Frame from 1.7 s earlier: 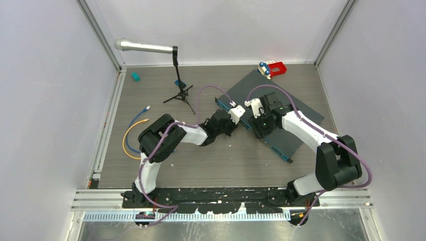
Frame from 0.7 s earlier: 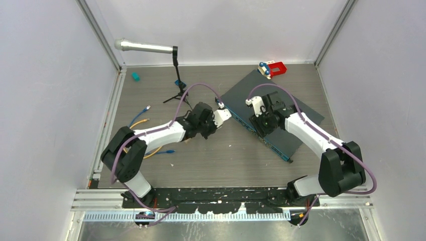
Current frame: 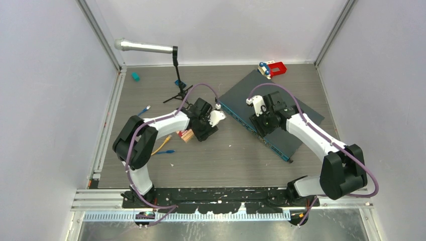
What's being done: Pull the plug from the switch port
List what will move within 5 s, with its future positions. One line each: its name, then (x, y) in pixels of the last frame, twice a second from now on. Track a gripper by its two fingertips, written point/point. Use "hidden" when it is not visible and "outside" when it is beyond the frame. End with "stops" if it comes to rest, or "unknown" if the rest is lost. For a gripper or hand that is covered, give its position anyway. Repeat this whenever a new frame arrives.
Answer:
left gripper: (214, 132)/(218, 128) (218, 132)/(222, 128) (222, 132)/(226, 128) (226, 132)/(230, 127) (230, 131)/(234, 127) (233, 131)/(238, 127) (237, 131)/(242, 126) (241, 131)/(246, 126) (245, 130)/(250, 126) stops
right gripper: (262, 137)/(256, 129) (264, 136)/(258, 128) (266, 135)/(260, 127) (267, 134)/(262, 126) (269, 133)/(264, 125) (271, 132)/(266, 124) (272, 131)/(268, 123) (274, 130)/(270, 122) (276, 128)/(272, 121) stops

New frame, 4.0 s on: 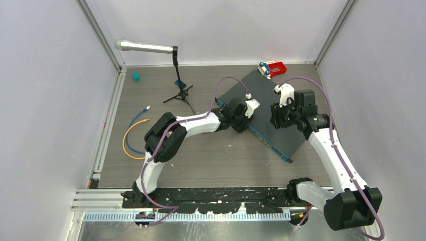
left gripper: (245, 130)/(250, 126) (246, 131)/(250, 126) (247, 131)/(251, 127) (248, 132)/(252, 127) (249, 132)/(253, 128) (250, 133)/(254, 128) (251, 133)/(255, 128) (251, 134)/(256, 129) stops
right gripper: (276, 128)/(272, 121) (277, 128)/(273, 121) (278, 128)/(274, 121) (279, 128)/(275, 121) (280, 127)/(276, 121) (281, 127)/(277, 121) (282, 127)/(278, 121) (283, 127)/(279, 121) stops

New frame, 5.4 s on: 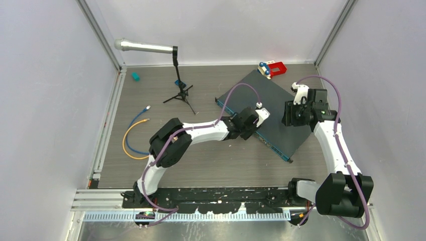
left gripper: (255, 135)/(259, 130) (256, 136)/(260, 131) (256, 136)/(260, 132) (257, 137)/(261, 132) (258, 137)/(262, 133) (259, 138)/(262, 133) (259, 138)/(263, 134) (260, 139)/(264, 134) stops

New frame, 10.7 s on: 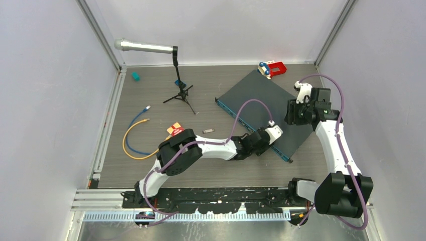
dark grey network switch: (271, 113) (269, 114) (268, 115) (266, 115) (264, 116) (263, 117) (261, 117) (260, 118) (258, 119) (256, 119) (255, 120)
left gripper: (271, 147)/(274, 142) (266, 146)/(270, 141) (262, 145)/(265, 140) (258, 143)/(260, 139) (253, 142)/(256, 138) (249, 141)/(251, 136) (244, 140)/(246, 135) (240, 138)/(242, 134) (235, 137)/(237, 133) (231, 136)/(232, 131) (226, 135)/(228, 130)
right gripper: (289, 125)/(285, 119) (288, 124)/(284, 118) (288, 123)/(283, 117) (287, 122)/(282, 117) (287, 121)/(281, 116) (286, 120)/(280, 115) (286, 119)/(279, 114) (285, 118)/(278, 113) (284, 117)/(277, 112) stops

